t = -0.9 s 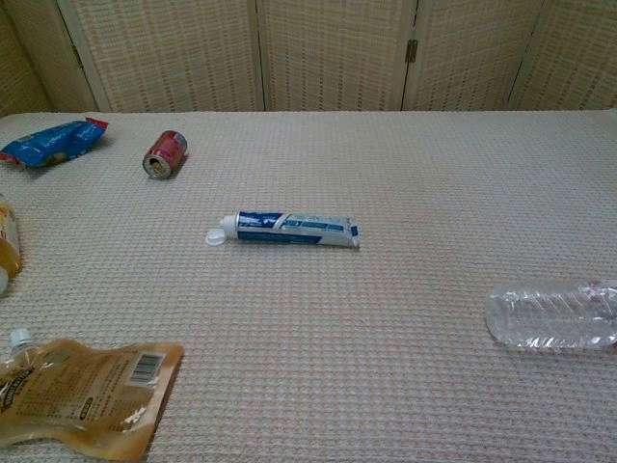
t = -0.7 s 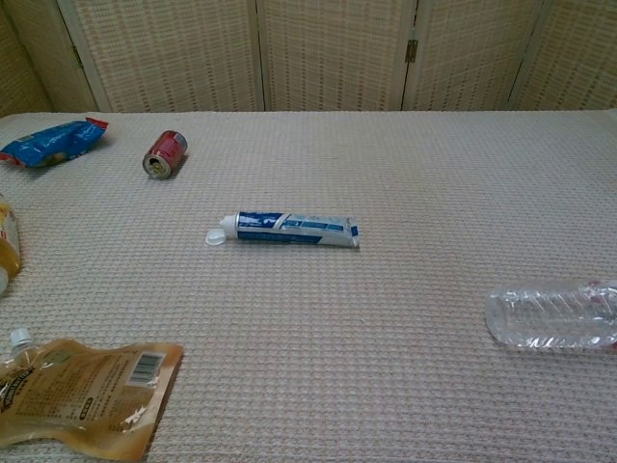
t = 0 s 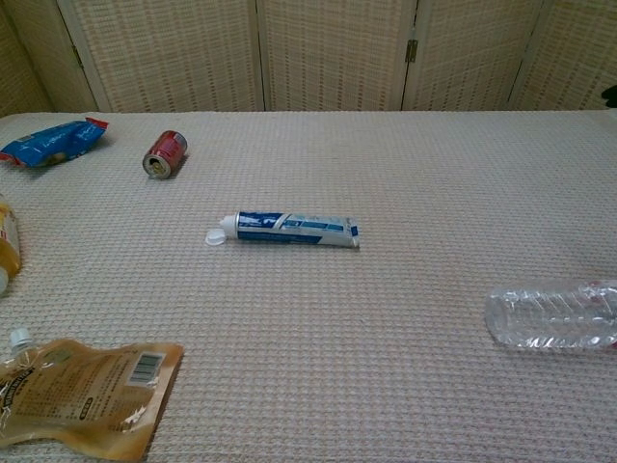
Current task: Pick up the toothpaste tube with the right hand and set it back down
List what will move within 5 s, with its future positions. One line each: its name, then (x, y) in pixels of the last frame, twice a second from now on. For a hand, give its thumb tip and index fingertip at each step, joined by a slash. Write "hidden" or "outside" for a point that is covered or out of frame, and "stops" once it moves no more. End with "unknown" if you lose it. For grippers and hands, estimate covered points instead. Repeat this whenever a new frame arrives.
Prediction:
blue and white toothpaste tube: (286, 229) (286, 229) (286, 229) (286, 229) (286, 229) (282, 227) (276, 213) (255, 216) (222, 228) (208, 241) (201, 264)
left robot hand: outside outside outside outside outside outside outside (30, 199)/(73, 36) (82, 211)/(131, 41) (100, 219)/(150, 43) (103, 218)/(156, 37)
right robot hand: (615, 210)/(602, 95) (438, 236)/(383, 129) (348, 239)/(314, 175) (310, 244)/(289, 201) (296, 246)/(279, 212) (289, 239)/(273, 210) (282, 222)/(269, 193) (270, 230)/(254, 190) (240, 243)/(224, 199) (224, 257)/(208, 212) (219, 282)/(199, 235)

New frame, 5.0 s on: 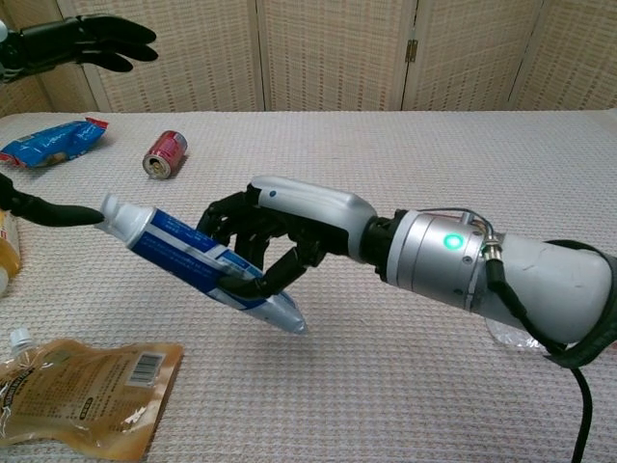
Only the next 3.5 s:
blue and white toothpaste tube: (201, 264) (179, 235) (138, 224) (120, 226) (120, 233) (136, 238) (259, 253) (282, 254)
left robot hand: (103, 218)/(156, 37) (74, 166)/(134, 20) (43, 57)/(174, 35) (61, 53)/(196, 64) (92, 95)/(201, 86) (67, 79)/(185, 74) (14, 73)/(134, 63) (4, 99)/(83, 69)
right robot hand: (219, 282)/(199, 235) (202, 256)/(187, 207) (157, 249)/(148, 197) (137, 249)/(131, 198) (136, 254)/(129, 203) (151, 255)/(144, 210) (267, 261)/(248, 229) (333, 193)/(294, 162)

